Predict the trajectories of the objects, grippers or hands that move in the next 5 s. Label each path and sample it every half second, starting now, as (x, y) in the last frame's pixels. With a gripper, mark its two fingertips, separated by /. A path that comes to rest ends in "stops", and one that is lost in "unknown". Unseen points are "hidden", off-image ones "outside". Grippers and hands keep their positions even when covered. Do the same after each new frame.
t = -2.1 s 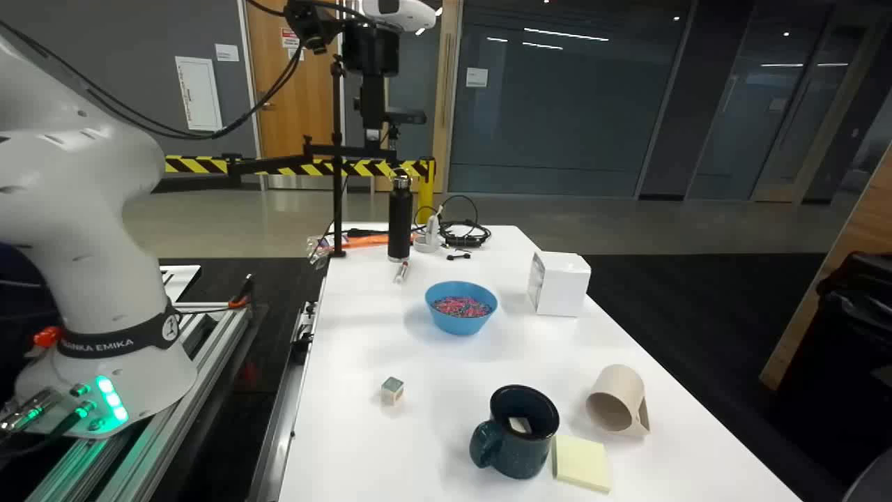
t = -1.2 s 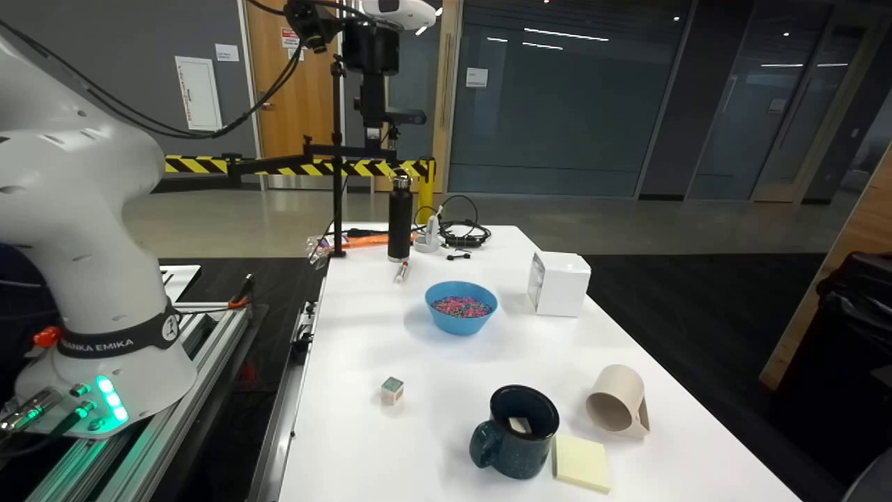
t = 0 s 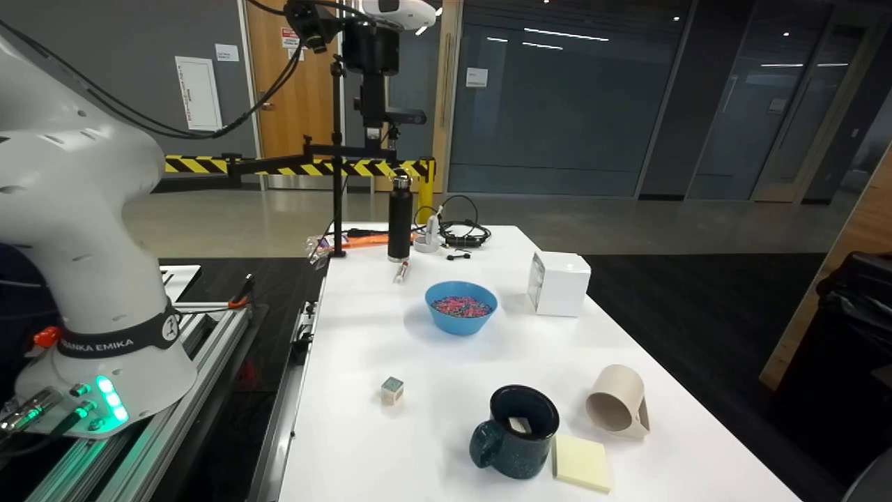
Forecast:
gripper: (374, 156)/(374, 153) (374, 156)/(374, 153) (374, 156)/(374, 153) (374, 156)/(374, 153) (374, 156)/(374, 153) (374, 156)/(374, 153) (374, 156)/(374, 153) (374, 156)/(374, 153) (390, 151)/(386, 149) (437, 132)/(425, 129) (452, 140)/(435, 135)

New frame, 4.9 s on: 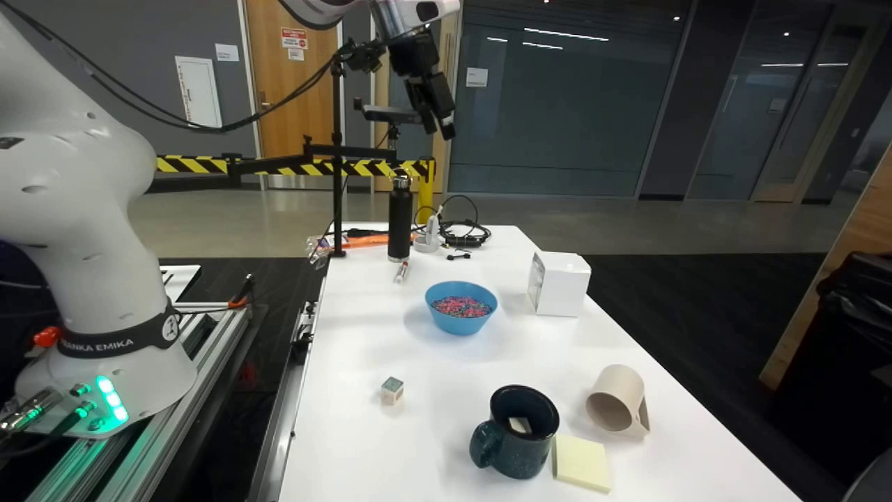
gripper: (452, 137)/(435, 133) (451, 161)/(434, 154) (452, 176)/(435, 168) (454, 180)/(439, 169) (477, 198)/(466, 184) (493, 218)/(484, 203) (504, 232)/(495, 215) (504, 236)/(497, 220) (507, 246)/(504, 226) (517, 236)/(522, 213) (525, 227)/(533, 203)

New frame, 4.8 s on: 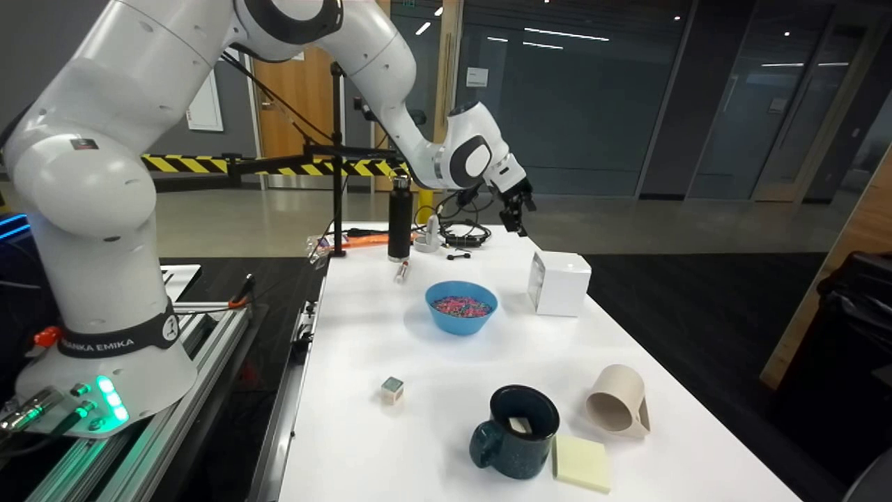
gripper: (524, 234)/(533, 210) (524, 224)/(532, 200) (520, 224)/(530, 199) (506, 226)/(524, 201) (496, 238)/(520, 216) (483, 247)/(509, 227) (476, 261)/(505, 246) (491, 253)/(520, 235) (492, 248)/(522, 233) (496, 253)/(526, 240) (498, 252)/(529, 239)

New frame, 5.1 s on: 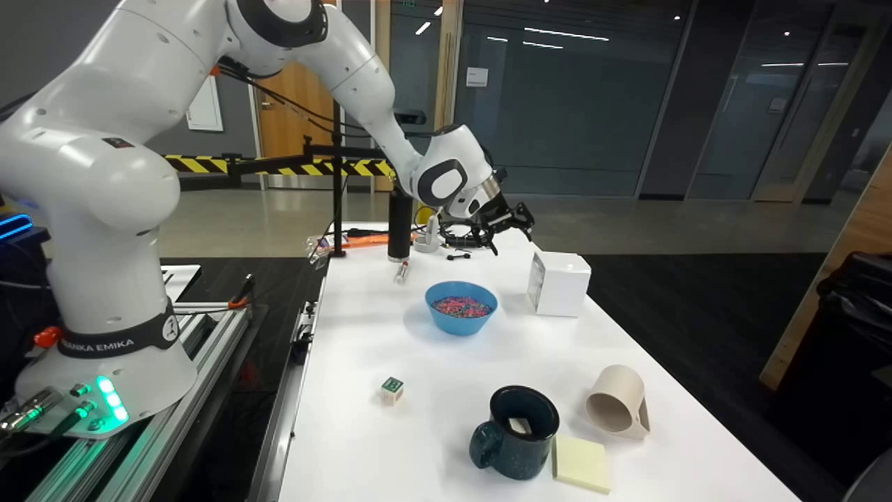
gripper: (498, 252)/(529, 239) (499, 249)/(529, 236) (499, 249)/(529, 236) (500, 248)/(530, 235) (480, 236)/(509, 226) (475, 243)/(503, 238) (488, 262)/(516, 256) (494, 281)/(524, 270) (487, 255)/(516, 240) (486, 250)/(515, 237) (499, 252)/(529, 241)

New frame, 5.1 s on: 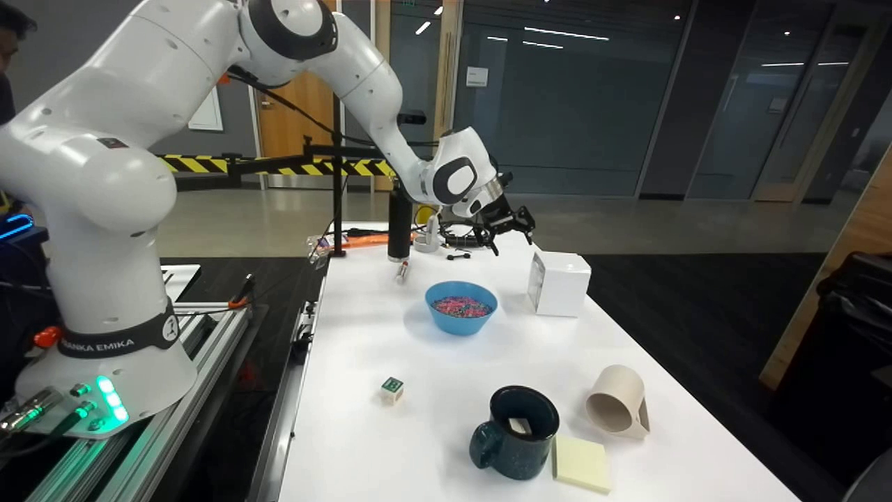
gripper: (499, 253)/(530, 242) (500, 254)/(530, 245) (494, 261)/(525, 253) (499, 264)/(530, 256) (502, 261)/(532, 252) (502, 266)/(533, 257) (509, 268)/(539, 258) (509, 267)/(540, 257) (510, 268)/(541, 257) (510, 267)/(540, 256) (505, 263)/(535, 252)

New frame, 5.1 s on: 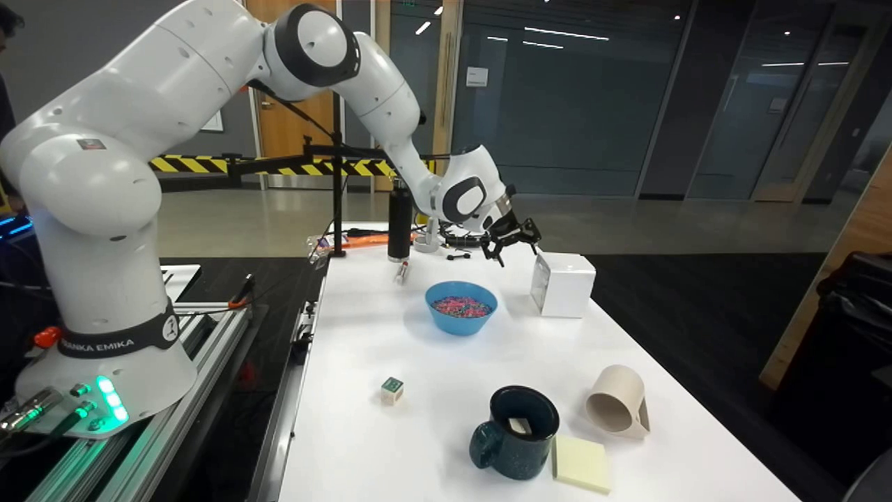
gripper: (504, 264)/(534, 252) (500, 269)/(530, 258) (506, 270)/(536, 259) (505, 268)/(535, 257) (507, 270)/(537, 259) (514, 272)/(544, 261) stops

